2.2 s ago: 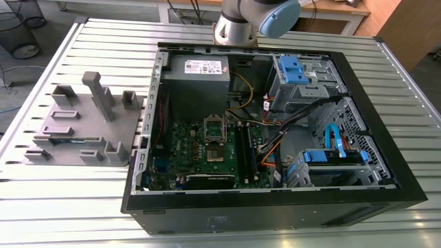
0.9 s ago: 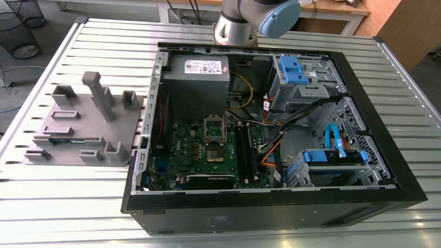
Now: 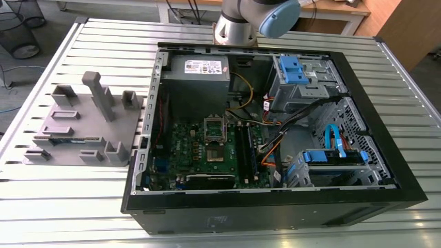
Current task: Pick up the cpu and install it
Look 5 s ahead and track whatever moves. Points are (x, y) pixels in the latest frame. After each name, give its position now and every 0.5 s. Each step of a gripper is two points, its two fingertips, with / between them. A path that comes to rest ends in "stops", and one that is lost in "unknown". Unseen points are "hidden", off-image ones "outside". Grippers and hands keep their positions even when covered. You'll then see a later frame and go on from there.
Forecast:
gripper: (2, 48)/outside (4, 50)/outside (4, 49)/outside (4, 49)/outside (5, 49)/outside (7, 49)/outside (8, 49)/outside (10, 49)/outside (11, 50)/outside (13, 50)/outside (15, 50)/outside

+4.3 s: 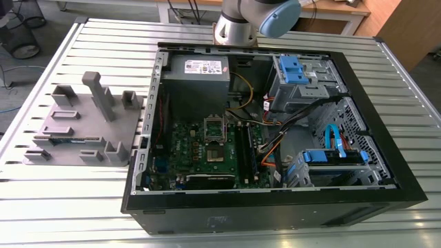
square silver CPU chip: hidden hidden (0, 40) (0, 40) (1, 40) (2, 40) (4, 40) (6, 40) (8, 40) (10, 40) (12, 40)
gripper: (12, 50)/outside (14, 50)/outside (16, 50)/outside (18, 50)/outside (20, 50)/outside (22, 50)/outside (24, 50)/outside (25, 50)/outside (28, 50)/(2, 51) (30, 50)/(4, 51) (32, 50)/(6, 51)

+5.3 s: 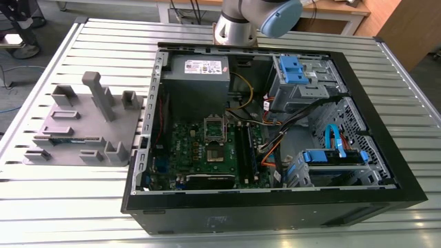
square silver CPU chip: (13, 40) (16, 41) (19, 41) (23, 41) (28, 41) (34, 41) (39, 41) (45, 42) (52, 42) (58, 42) (64, 42)
gripper: (33, 50)/(8, 51) (35, 50)/(10, 51) (38, 50)/(13, 51) (42, 50)/(17, 51) (47, 50)/(22, 51) (52, 50)/(27, 51) (57, 50)/(32, 51) (63, 50)/(38, 51) (68, 50)/(43, 51) (74, 51)/(49, 51) (80, 51)/(56, 51)

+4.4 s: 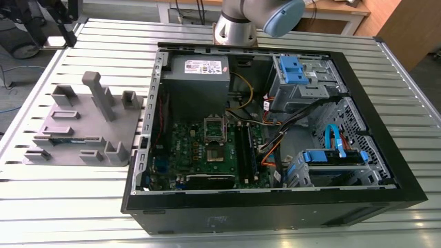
square silver CPU chip: (56, 42) (63, 42) (69, 42) (75, 43) (82, 43) (87, 43) (93, 44) (99, 44) (104, 44) (109, 45) (114, 45)
gripper: (73, 51)/(48, 51) (79, 51)/(54, 51) (85, 51)/(61, 51) (91, 51)/(67, 52) (97, 51)/(73, 52) (103, 51)/(79, 52) (109, 51)/(85, 52) (114, 51)/(90, 52) (119, 51)/(95, 52) (124, 51)/(100, 52) (129, 52)/(105, 52)

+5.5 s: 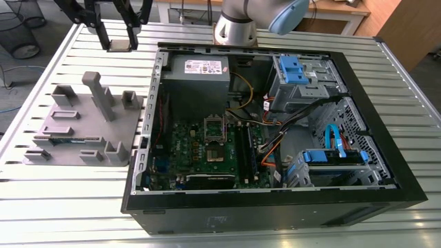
square silver CPU chip: (119, 45) (125, 45) (130, 46) (136, 46) (142, 46) (148, 46) (155, 47) (160, 47) (165, 47) (171, 47) (175, 48)
gripper: (134, 52)/(110, 52) (139, 52)/(116, 52) (145, 52)/(121, 53) (150, 52)/(127, 53) (156, 52)/(132, 53) (161, 52)/(138, 53) (166, 52)/(143, 53) (172, 52)/(149, 53) (177, 52)/(154, 53) (183, 53)/(160, 53) (189, 53)/(166, 53)

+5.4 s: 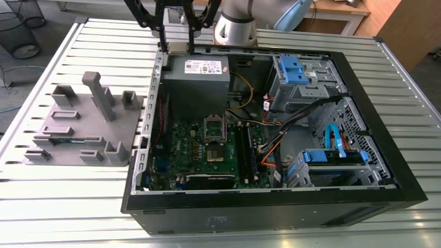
square silver CPU chip: (178, 48) (178, 47) (179, 47) (180, 49) (181, 50) (181, 51) (183, 52) (186, 54) (188, 58) (190, 64) (192, 71)
gripper: (190, 53)/(167, 53) (190, 51)/(168, 52) (191, 52)/(168, 53) (191, 54)/(169, 55) (193, 57)/(171, 57) (194, 57)/(171, 58) (194, 57)/(172, 58) (198, 58)/(176, 59) (199, 62)/(177, 63) (201, 68)/(179, 69) (203, 75)/(182, 76)

